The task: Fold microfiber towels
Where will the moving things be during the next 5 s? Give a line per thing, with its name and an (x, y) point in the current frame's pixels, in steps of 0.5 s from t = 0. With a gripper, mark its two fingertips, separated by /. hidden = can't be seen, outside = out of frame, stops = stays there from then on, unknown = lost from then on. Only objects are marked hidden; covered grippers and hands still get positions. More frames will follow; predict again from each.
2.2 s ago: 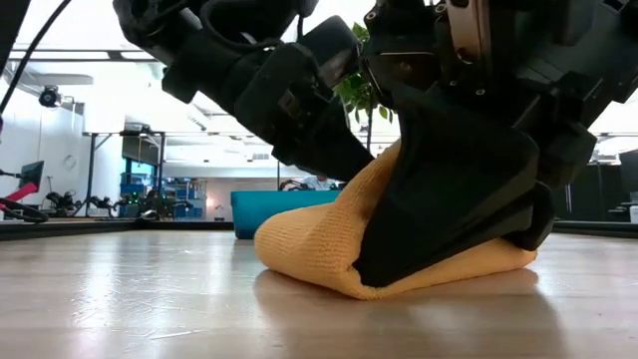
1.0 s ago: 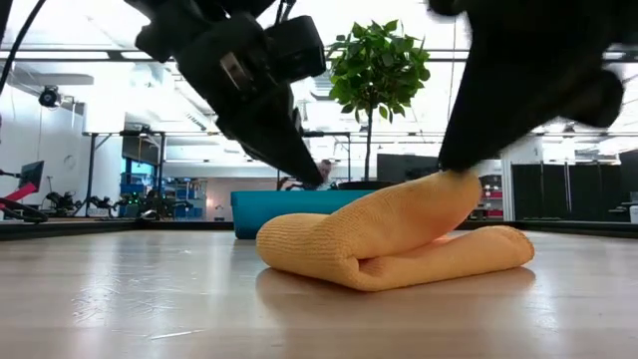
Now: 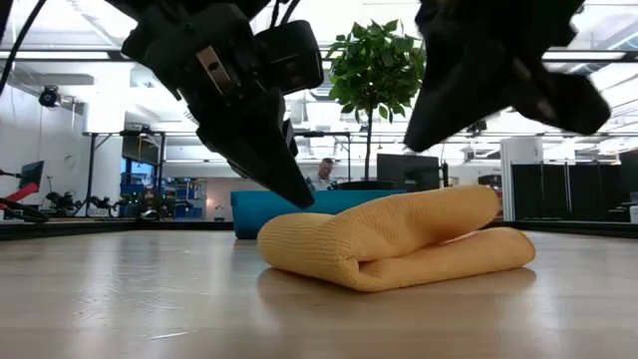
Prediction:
orange microfiber towel: (394, 240) (397, 244) (406, 245) (416, 246) (426, 246) (429, 245) (426, 246) (432, 246) (442, 244) stops
robot's left gripper: (307, 201)/(307, 201) (307, 201)/(307, 201) (314, 207)/(314, 207) (302, 227)/(302, 227) (303, 224)/(303, 224) (302, 226)/(302, 226) (314, 246)/(314, 246) (298, 262)/(298, 262) (284, 127)/(278, 126) (354, 166)/(296, 189) (387, 217)/(341, 261)
robot's right gripper: (407, 161)/(407, 161) (458, 182)/(458, 182) (447, 238)/(447, 239) (436, 184)/(436, 184) (414, 226)/(414, 226) (422, 181)/(422, 181) (578, 246)/(578, 246) (503, 239)/(503, 239) (530, 83)/(525, 89) (587, 223)/(487, 185) (552, 324)/(473, 254)

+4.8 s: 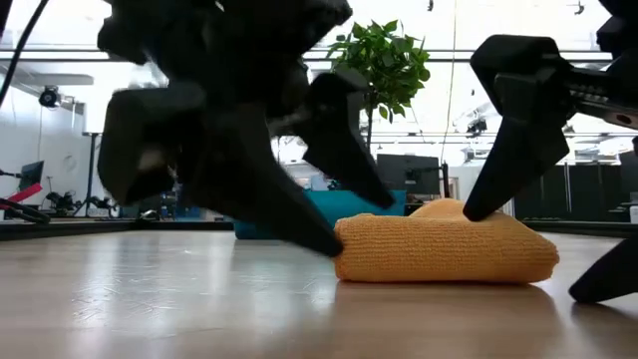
orange microfiber towel: (443, 244) (444, 247) (415, 201) (389, 162) (373, 150) (357, 138) (364, 88) (371, 38) (369, 53) (371, 67) (351, 90)
robot's left gripper: (386, 194)/(341, 233) (379, 246)/(328, 296) (394, 203)/(369, 239) (425, 128)/(421, 144) (371, 97)/(371, 97) (345, 84)/(345, 84) outside outside outside (290, 37)/(292, 19) (230, 55)/(239, 47)
robot's right gripper: (558, 318)/(466, 239) (522, 309)/(482, 270) (486, 254)/(485, 252) (444, 103)/(443, 103) (442, 69)/(441, 69) (452, 25)/(445, 35) outside outside outside outside (352, 25)/(352, 26)

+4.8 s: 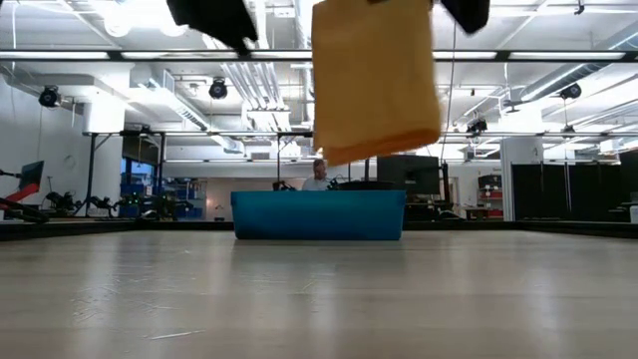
orange microfiber towel: (375, 76) (315, 112) (287, 146) (264, 174) (256, 174) (248, 174) (246, 174) (266, 178) (286, 182) (303, 184) (309, 185)
robot's left gripper: (253, 51)/(261, 39) (217, 60)/(224, 55) (208, 71)/(211, 69) (208, 77)/(209, 78) (208, 78)/(210, 80) (205, 71)/(207, 73) (202, 71)/(204, 74) (199, 81)/(201, 85) (205, 78)/(208, 80) (207, 77)/(210, 79) (213, 75)/(217, 76)
robot's right gripper: outside/(372, 0) (334, 57)/(335, 57) (281, 104)/(281, 104) (292, 129)/(292, 130) (256, 107)/(256, 107) (230, 126)/(230, 126) (278, 139)/(278, 139) (318, 161)/(318, 162) (335, 170)/(335, 170) (344, 178)/(345, 178) (349, 178)/(363, 181)

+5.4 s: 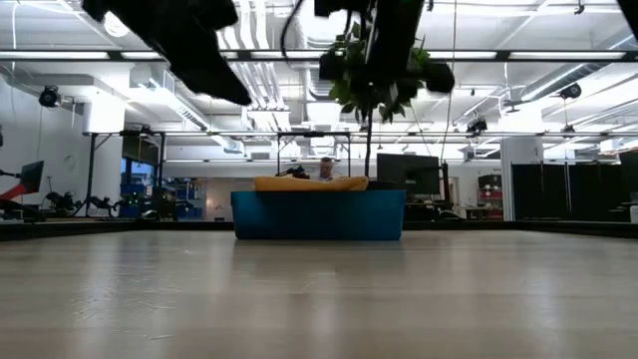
robot's left gripper: (246, 102)/(244, 96) (267, 167)/(267, 167) (281, 183)/(281, 183) (279, 165)/(279, 165) (273, 193)/(273, 193) (282, 188)/(282, 188) (268, 112)/(268, 112) (267, 27)/(267, 27) outside outside outside
robot's right gripper: (365, 125)/(381, 127) (380, 60)/(380, 60) (376, 76)/(376, 76) (307, 101)/(307, 101) (338, 165)/(338, 165) (344, 186)/(344, 186) (333, 67)/(333, 67) (330, 2)/(330, 3) outside outside outside

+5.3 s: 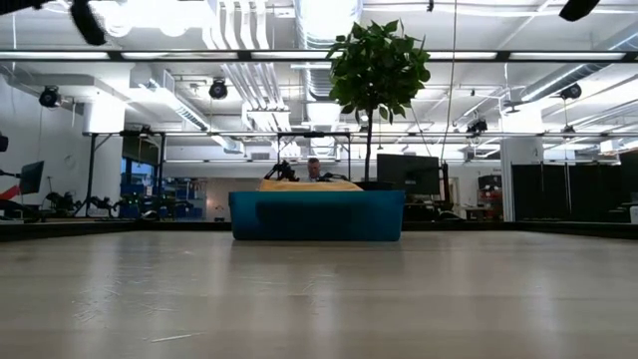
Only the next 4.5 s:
robot's left gripper: outside (162, 33)/(162, 33) (170, 68)/(170, 68) (169, 100)/(169, 100) (167, 114)/(167, 114) stops
robot's right gripper: outside outside outside (495, 51)/(495, 51) (489, 104)/(489, 104) stops

